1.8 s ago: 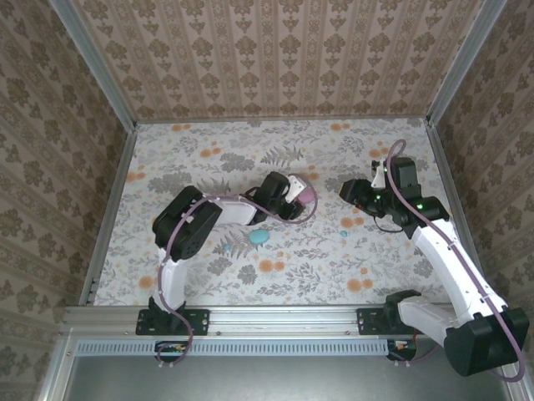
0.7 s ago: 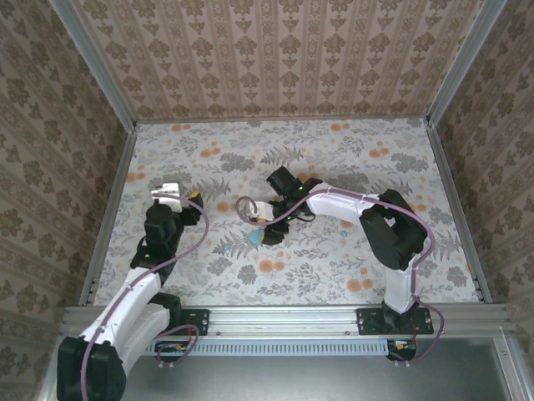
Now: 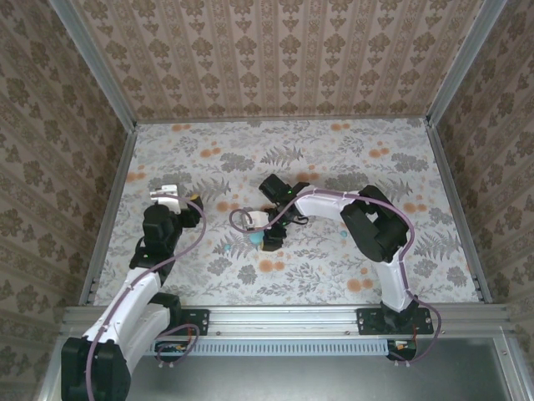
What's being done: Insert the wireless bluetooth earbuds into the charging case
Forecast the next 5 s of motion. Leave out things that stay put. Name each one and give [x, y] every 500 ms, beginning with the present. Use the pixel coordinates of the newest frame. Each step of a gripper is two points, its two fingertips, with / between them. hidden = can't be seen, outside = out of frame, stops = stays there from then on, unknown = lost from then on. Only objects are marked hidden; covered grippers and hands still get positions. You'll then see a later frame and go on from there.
light blue charging case: [258, 237] [259, 245] [253, 252] [247, 251] [241, 251] [240, 251] [241, 246] [254, 224] [277, 195] stops
robot's left gripper: [173, 197]/[194, 196] [176, 199]/[196, 198] [175, 199]/[196, 198] [174, 198]/[195, 197] [174, 200]/[195, 199] [174, 200]/[195, 199] [175, 201]/[195, 199] [212, 179]/[229, 190] [260, 181]/[265, 205] [270, 190]/[272, 212] [273, 191]/[274, 211]
robot's right gripper: [262, 247]/[259, 231] [267, 260]/[266, 244] [255, 275]/[255, 258] [251, 259]/[246, 239] [246, 259]/[240, 243] [247, 259]/[242, 245] [246, 257]/[242, 247] [266, 212]/[268, 202] [279, 205]/[281, 193] stops

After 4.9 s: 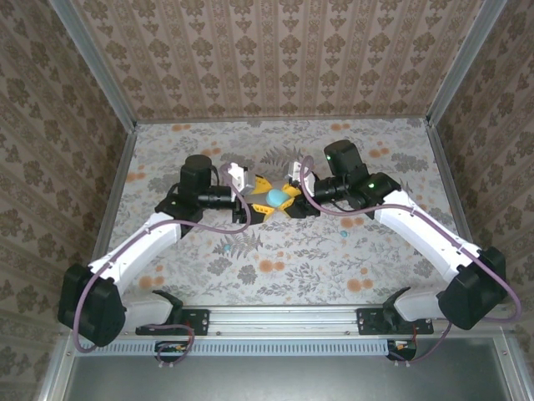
light blue charging case: [278, 197] [278, 197] [279, 197] [278, 192] [277, 182] [275, 172] stops
robot's left gripper: [272, 190]/[274, 210] [273, 191]/[275, 209] [275, 193]/[276, 209] [275, 194]/[276, 206] [270, 177]/[274, 188] stops
robot's right gripper: [279, 207]/[280, 196] [279, 206]/[280, 194] [278, 208]/[280, 196] [279, 211]/[282, 193] [289, 192]/[299, 175] [284, 187]/[295, 175] [282, 181]/[294, 170] [283, 180]/[294, 170] [283, 173]/[295, 163] [286, 161]/[301, 153] [344, 168]/[355, 171]

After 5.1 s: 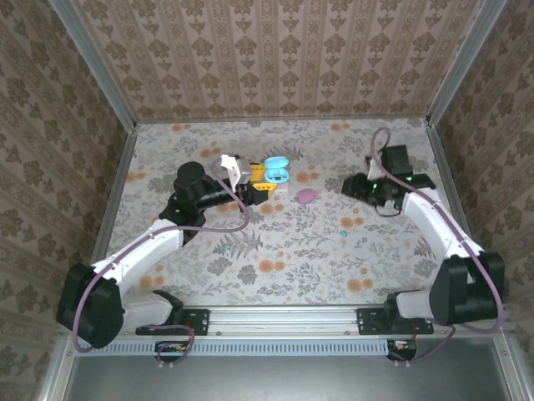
robot's right gripper: [343, 189]/[353, 193] [332, 228]/[346, 229] [335, 230]/[348, 231] [336, 233]/[348, 234] [339, 233]/[350, 233] [341, 233]/[351, 233] [338, 224]/[349, 224] stops

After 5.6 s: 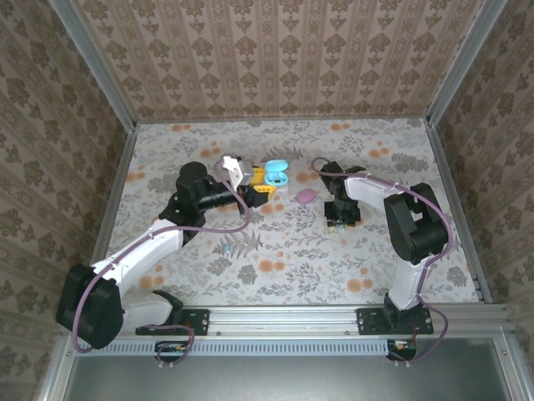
light blue charging case: [276, 173] [276, 173] [275, 173] [275, 173] [278, 173] [278, 168] [239, 158] [197, 152] [192, 156] stops
light blue earbud: [340, 227] [340, 228] [340, 228] [342, 229] [329, 206] hidden hidden [236, 180] [236, 180] hidden hidden
robot's left gripper: [271, 176]/[275, 187] [271, 176]/[275, 187] [270, 177]/[275, 188] [270, 177]/[275, 188] [272, 177]/[277, 188] [280, 177]/[284, 188] [229, 155]/[237, 161] [191, 161]/[201, 164] [189, 165]/[200, 168] stops
robot's right gripper: [334, 226]/[344, 226] [335, 225]/[343, 225] [336, 226]/[344, 226] [338, 227]/[344, 227] [329, 198]/[335, 200] [315, 169]/[320, 171] [293, 196]/[301, 197] [232, 165]/[241, 164] [231, 175]/[239, 175] [232, 183]/[237, 182] [235, 193]/[239, 191]

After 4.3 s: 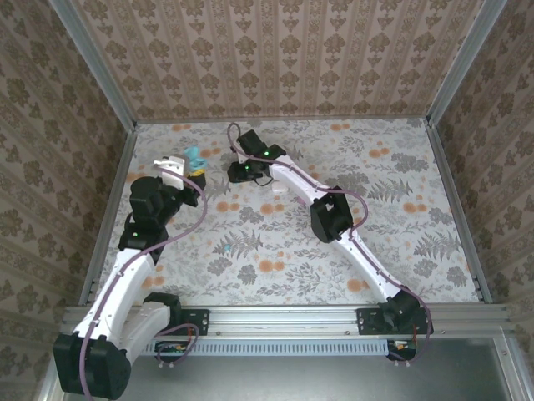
light blue charging case: [194, 159] [193, 159] [193, 159] [195, 159] [197, 160] [198, 160] [200, 160] [202, 160] stops
light blue earbud: hidden hidden [250, 214] [270, 237] [278, 246] hidden hidden hidden hidden hidden [300, 241]
robot's right gripper: [231, 179]/[237, 178] [232, 187]/[237, 185] [247, 214]/[251, 212] [272, 244]/[279, 242] [276, 237]/[285, 235] [274, 247]/[286, 244] [287, 245]/[298, 243] [296, 240]/[308, 243] [293, 240]/[301, 245] [291, 237]/[299, 241] [292, 237]/[299, 239]

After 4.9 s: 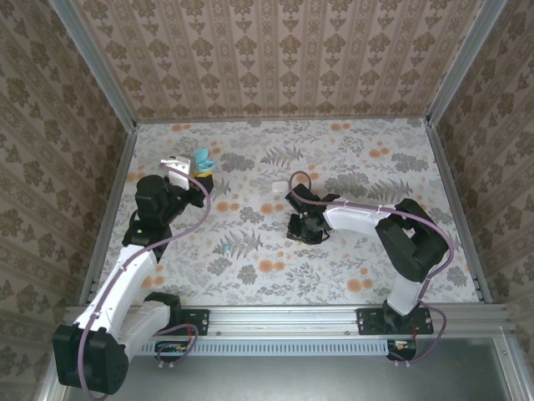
light blue charging case: [204, 160] [208, 161] [211, 162] [214, 163] [251, 177] [271, 182] [276, 183] stops
light blue earbud: [300, 241] [300, 240] [300, 239] [300, 238] hidden hidden hidden hidden hidden hidden [277, 185]
robot's left gripper: [201, 169]/[211, 172] [201, 169]/[211, 172] [201, 169]/[211, 172] [210, 171]/[220, 175] [246, 181]/[253, 188] [267, 188]/[272, 197] [271, 188]/[276, 197] stops
robot's right gripper: [293, 237]/[299, 239] [292, 237]/[300, 238] [295, 236]/[302, 236] [297, 235]/[302, 236] [297, 204]/[303, 204] [290, 191]/[296, 191] [287, 186]/[293, 185] stops

